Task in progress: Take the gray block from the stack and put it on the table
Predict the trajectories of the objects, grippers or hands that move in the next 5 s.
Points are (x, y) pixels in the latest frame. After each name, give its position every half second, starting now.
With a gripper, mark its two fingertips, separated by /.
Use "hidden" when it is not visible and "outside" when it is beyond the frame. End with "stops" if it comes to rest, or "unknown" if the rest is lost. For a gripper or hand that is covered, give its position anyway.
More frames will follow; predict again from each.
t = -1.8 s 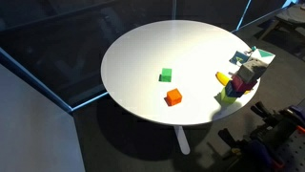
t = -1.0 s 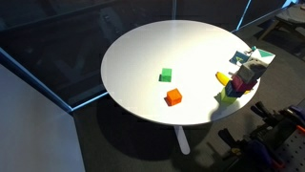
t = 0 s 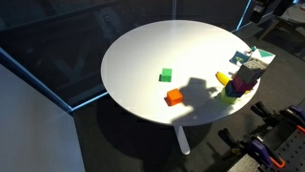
gripper: (277, 16)/(255, 23) (274, 24)/(247, 30) (272, 34)/(245, 40) (271, 47)/(246, 53) (271, 47)/(246, 53) (271, 53)/(246, 59) (267, 57)/(243, 63) (267, 62)/(243, 68) (266, 64)/(244, 70) (260, 69)/(246, 73) (261, 68)/(248, 72)

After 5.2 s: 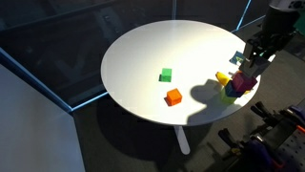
gray block: (254, 66) (241, 52) (221, 55) (214, 65) (209, 75) (208, 80) (205, 84) (203, 86) stops
gripper: (262, 63)/(249, 67) (250, 48)/(237, 51) (227, 51)/(216, 55) (216, 63)/(206, 66) (214, 71)/(205, 75) (213, 76)/(204, 81) (210, 79)/(202, 85) (207, 81)/(200, 86) stops

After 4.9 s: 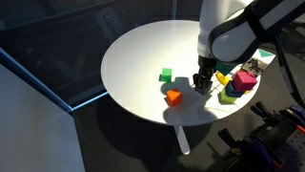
gray block: (203, 87) (202, 89) (200, 90) (196, 92) (194, 94) stops
gripper: (208, 82)/(201, 88) (208, 83)/(200, 89) (204, 85)/(198, 92) (200, 86)/(194, 92) (202, 85)/(192, 95) (202, 84)/(191, 95) (201, 73)/(187, 84) (211, 63)/(195, 74) (234, 63)/(217, 75) (256, 66)/(237, 79) (270, 60)/(248, 71)

